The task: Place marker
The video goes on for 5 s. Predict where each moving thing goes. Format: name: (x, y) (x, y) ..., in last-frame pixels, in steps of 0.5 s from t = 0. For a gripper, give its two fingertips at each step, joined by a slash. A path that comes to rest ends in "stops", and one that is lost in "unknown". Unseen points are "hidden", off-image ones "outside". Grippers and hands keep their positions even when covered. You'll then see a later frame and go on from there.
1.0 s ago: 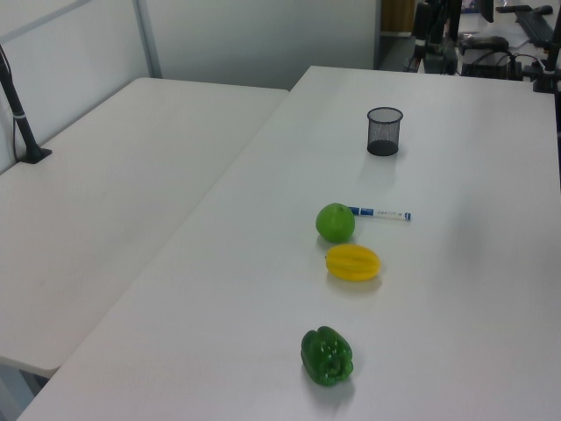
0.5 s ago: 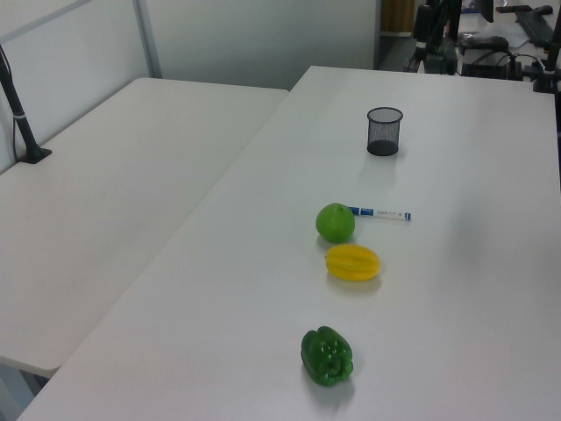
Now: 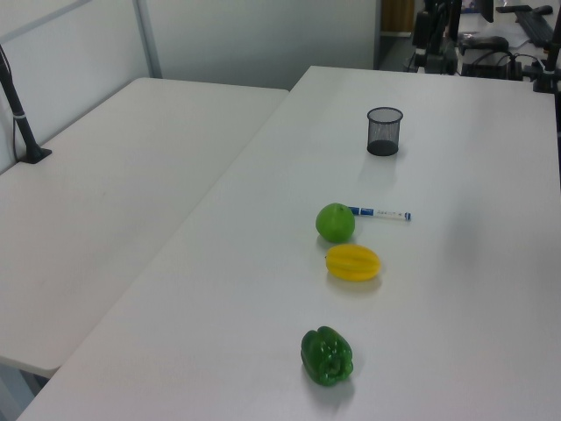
blue and white marker: (379, 213) (379, 213) (379, 213) (379, 213) (379, 213) (379, 213) (379, 211) (377, 205) (376, 155) (382, 109) (389, 75)
gripper: (432, 51)/(419, 66) (409, 81)/(404, 98) (384, 135)/(379, 154) (370, 163)/(364, 183) (364, 186)/(360, 204) (362, 198)/(360, 213) (365, 206)/(364, 217) (364, 207)/(363, 211) (362, 154)/(360, 157) (372, 102)/(370, 105) (377, 67)/(375, 70)

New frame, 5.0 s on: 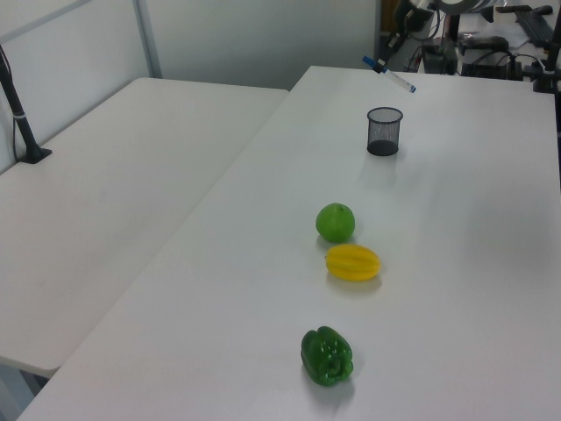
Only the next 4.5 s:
blue and white marker: (389, 75) (382, 81) (379, 91) (379, 101) (379, 106) (382, 125) stops
gripper: (378, 69)/(376, 71) (373, 72)/(370, 74) (369, 80)/(366, 82) (371, 95)/(368, 97) (372, 98)/(369, 100) (376, 94)/(365, 103) (378, 88)/(362, 101) (376, 87)/(362, 98) (405, 79)/(396, 89) (438, 53)/(423, 60)

